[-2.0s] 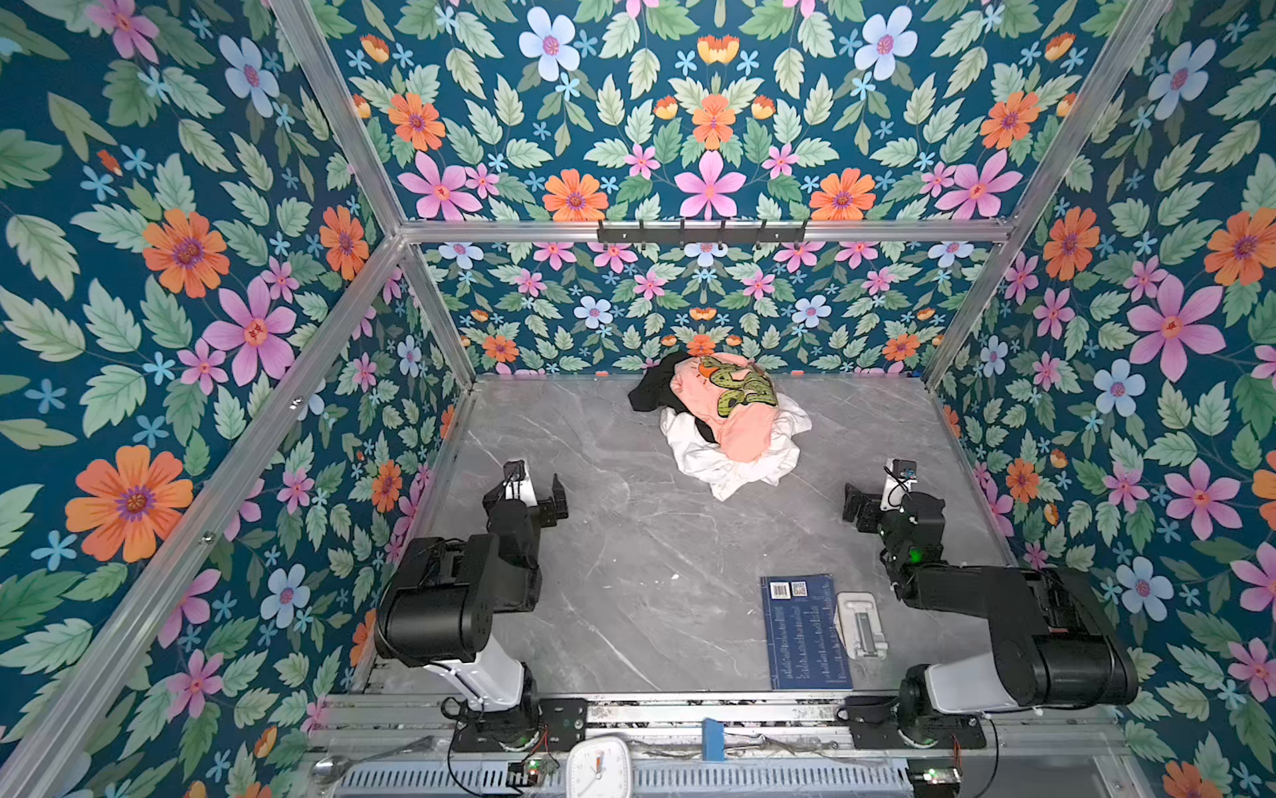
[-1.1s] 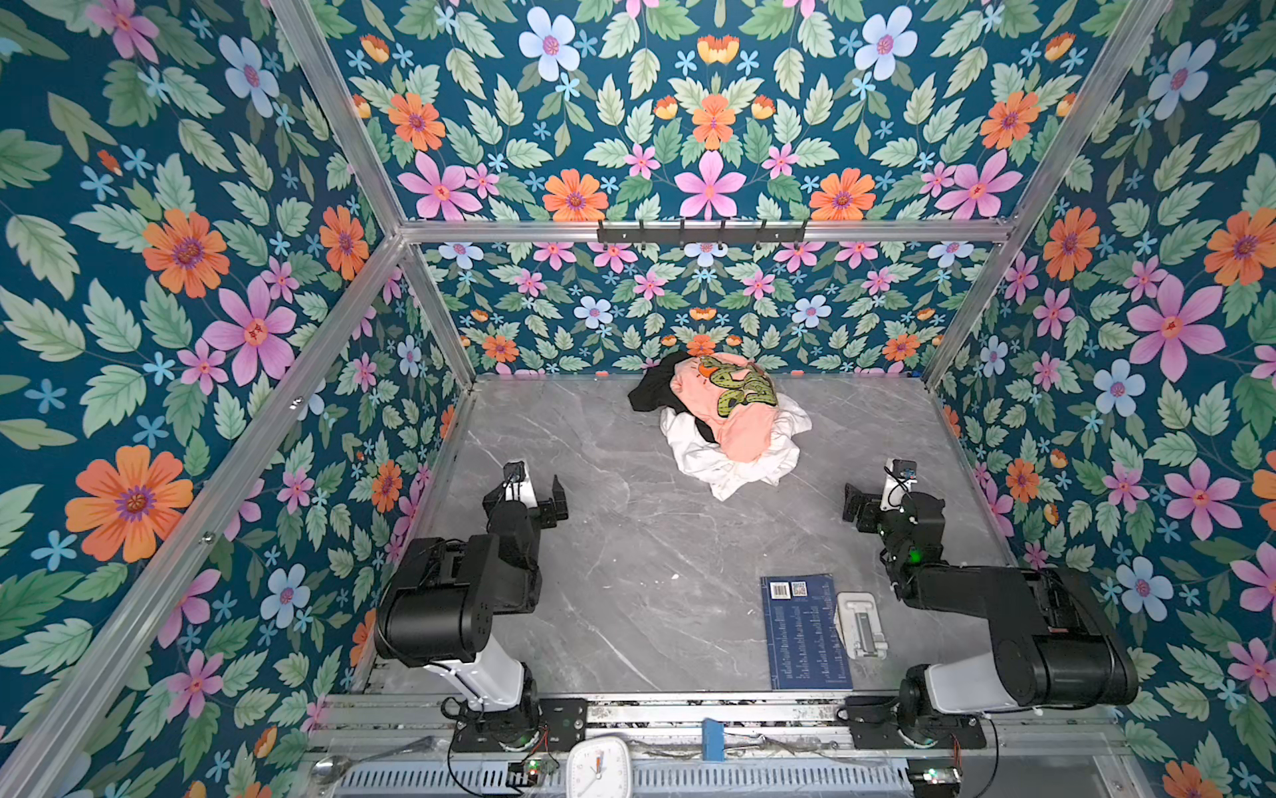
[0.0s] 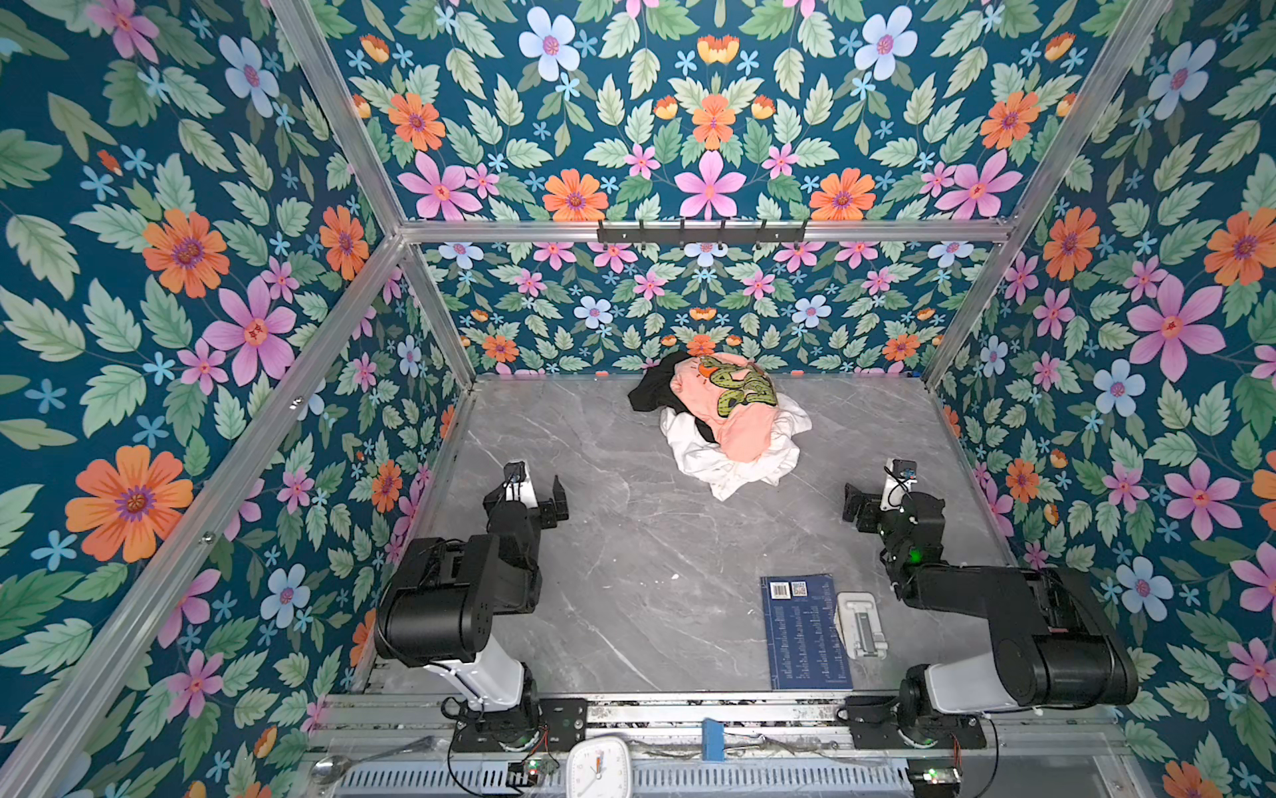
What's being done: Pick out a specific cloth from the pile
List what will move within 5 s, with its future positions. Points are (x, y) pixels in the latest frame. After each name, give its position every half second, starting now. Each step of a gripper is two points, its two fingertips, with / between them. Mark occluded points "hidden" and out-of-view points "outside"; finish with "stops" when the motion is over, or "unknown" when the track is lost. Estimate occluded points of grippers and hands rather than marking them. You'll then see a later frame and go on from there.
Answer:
robot's left gripper: (505, 485)/(554, 479) (505, 485)/(554, 479) (506, 481)/(554, 476) (493, 449)/(545, 441) (510, 431)/(560, 422) (544, 437)/(591, 431) (584, 436)/(628, 435) (594, 443)/(635, 440) (625, 433)/(660, 427) (655, 425)/(675, 421) (656, 422)/(671, 417)
robot's right gripper: (848, 487)/(895, 491) (848, 487)/(895, 491) (847, 487)/(895, 491) (848, 481)/(896, 484) (848, 465)/(898, 469) (828, 463)/(872, 472) (800, 473)/(841, 482) (785, 481)/(821, 492) (789, 470)/(819, 486) stops

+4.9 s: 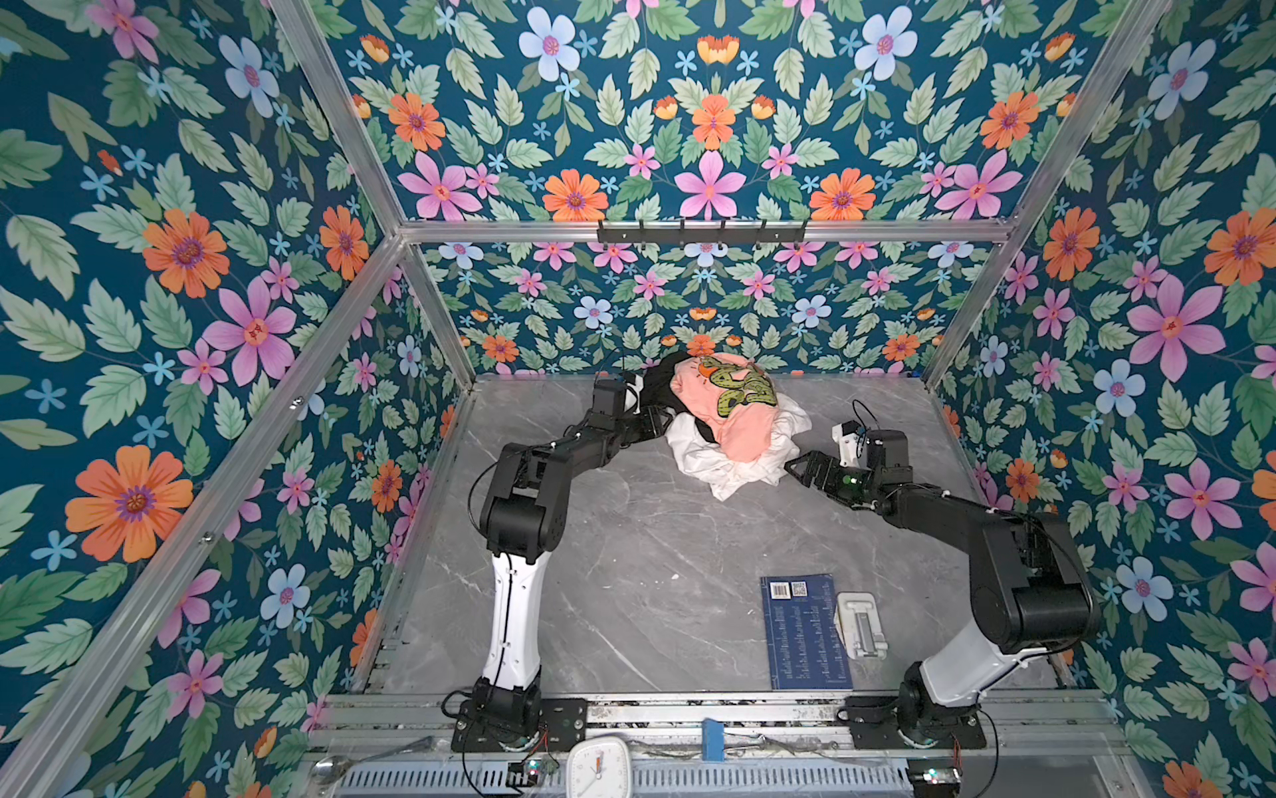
robot's left gripper: (656, 422)/(671, 417) (659, 425)/(671, 420) (663, 425)/(671, 421) (668, 421)/(673, 418) (673, 424)/(673, 424) (673, 418)/(673, 418) (677, 404)/(678, 404) (688, 386)/(688, 386) (692, 376)/(692, 376) (695, 364)/(695, 364) (696, 354)/(696, 354)

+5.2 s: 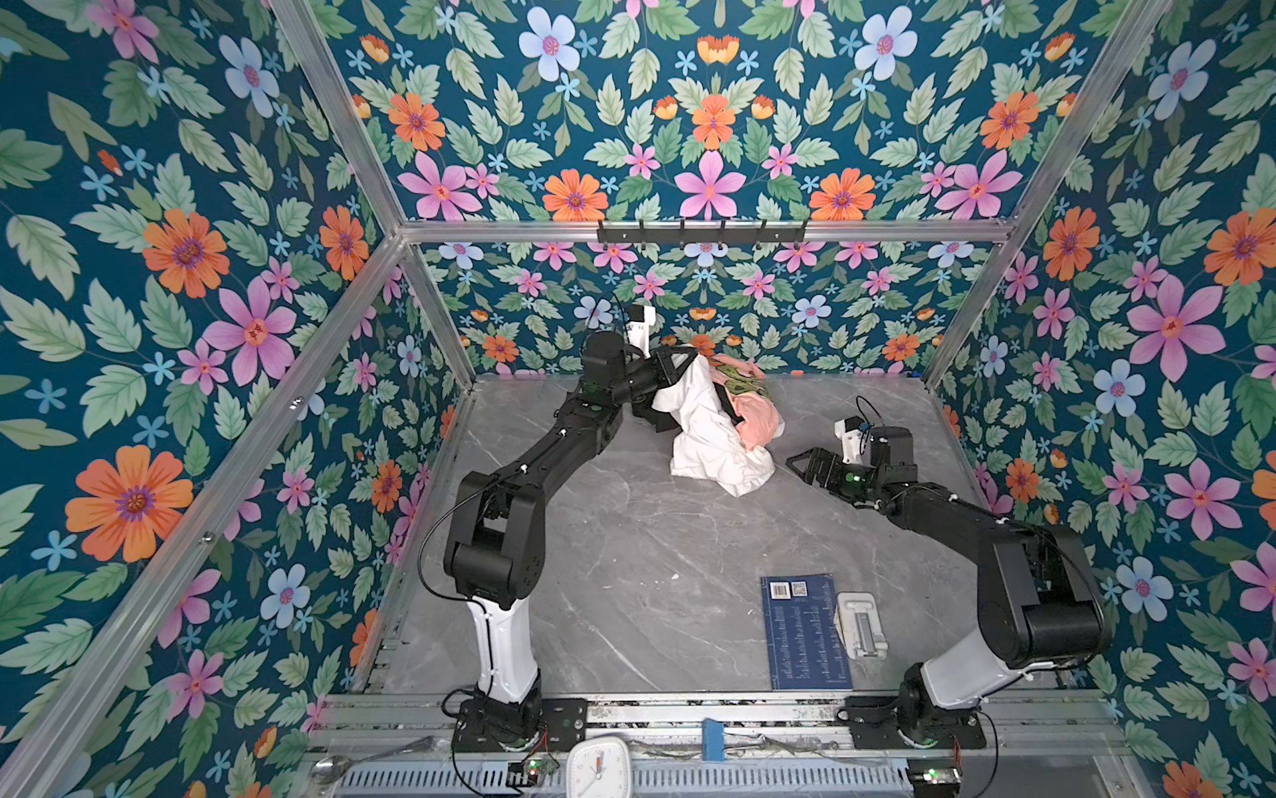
white cloth: (714, 431) (708, 427) (707, 424) (701, 421) (698, 419) (687, 419) (688, 419) (688, 415) (688, 407) (687, 397) (683, 392)
pink shirt with green print: (742, 399) (742, 399) (741, 399) (739, 399) (737, 403) (732, 414) stops
robot's left gripper: (696, 350)/(696, 350) (695, 342)/(695, 342) (695, 334)/(695, 334) (694, 326)/(695, 326) (694, 317)/(695, 317) (694, 307)/(694, 307) (694, 302)/(694, 302) (694, 296)/(694, 295) (691, 286)/(691, 286) (683, 272)/(683, 272) (680, 265)/(680, 265)
robot's right gripper: (788, 462)/(816, 476) (788, 461)/(816, 475) (788, 460)/(817, 474) (789, 461)/(817, 475) (789, 461)/(818, 475) (789, 461)/(818, 475) (790, 461)/(819, 475) (789, 456)/(818, 467) (784, 451)/(815, 457) (757, 468)/(783, 454) (725, 469)/(755, 439)

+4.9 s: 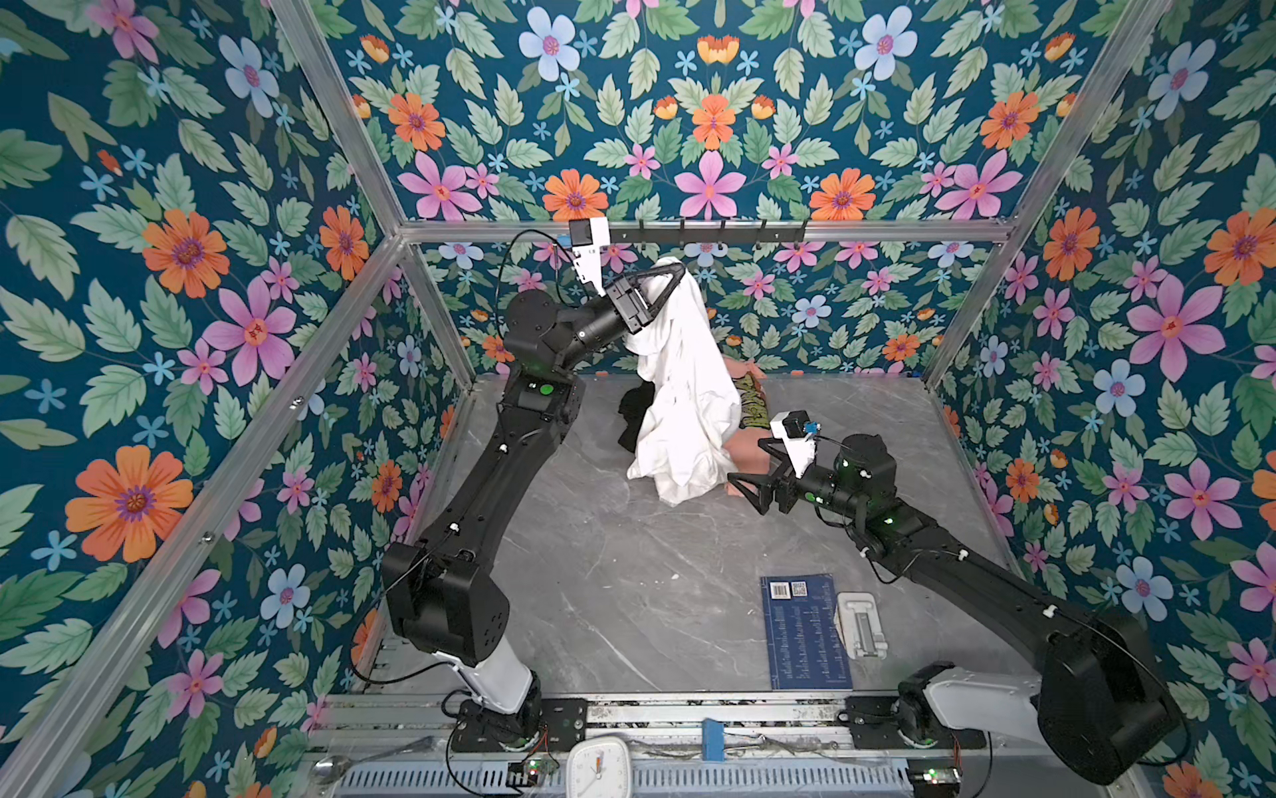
white cloth: (684, 391) (678, 393) (672, 393) (674, 395) (681, 408) (689, 424) (675, 463) (676, 523) (681, 552) (678, 564) (677, 572)
robot's left gripper: (681, 267)/(681, 266) (678, 265)/(678, 265) (678, 266)/(678, 265) (668, 268)/(668, 268) (654, 276)/(654, 275) (648, 300)/(648, 300) (638, 331)/(638, 331) (623, 421)/(623, 421) (628, 473)/(628, 473) (626, 512)/(627, 512) (617, 544)/(617, 544)
robot's right gripper: (729, 474)/(758, 443) (700, 459)/(729, 431) (680, 462)/(699, 442) (690, 451)/(694, 447) (710, 440)/(711, 438) (733, 441)/(735, 439) (723, 480)/(724, 478) (704, 516)/(706, 513) (699, 529)/(700, 527) (686, 537)/(687, 535) (685, 558)/(686, 557)

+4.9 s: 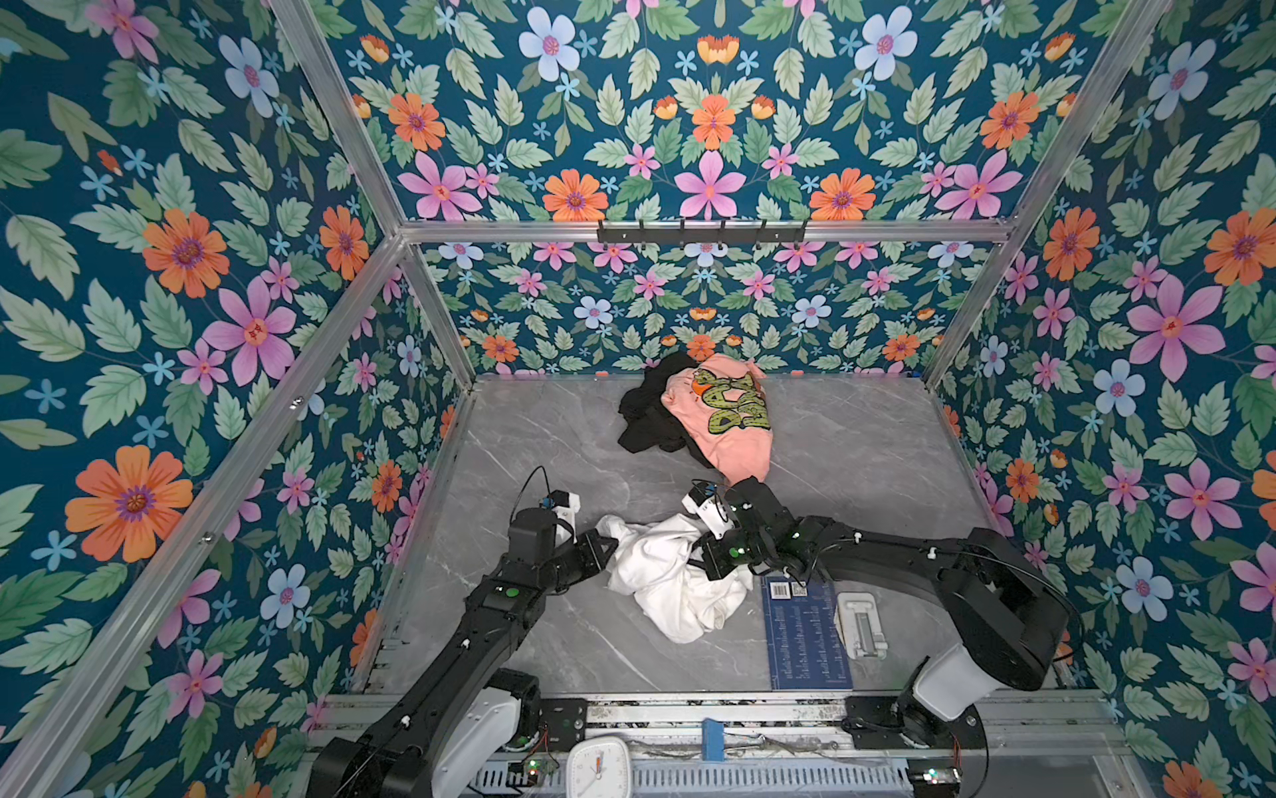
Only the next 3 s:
robot's left gripper: (618, 544)/(619, 544) (601, 528)/(624, 520) (556, 474)/(602, 463) (484, 513)/(529, 497) (501, 482)/(538, 477) (504, 487)/(552, 481) (504, 485)/(553, 479)
robot's right gripper: (684, 558)/(685, 556) (682, 558)/(703, 544) (726, 524)/(768, 494) (849, 500)/(904, 500) (850, 492)/(899, 496) stops

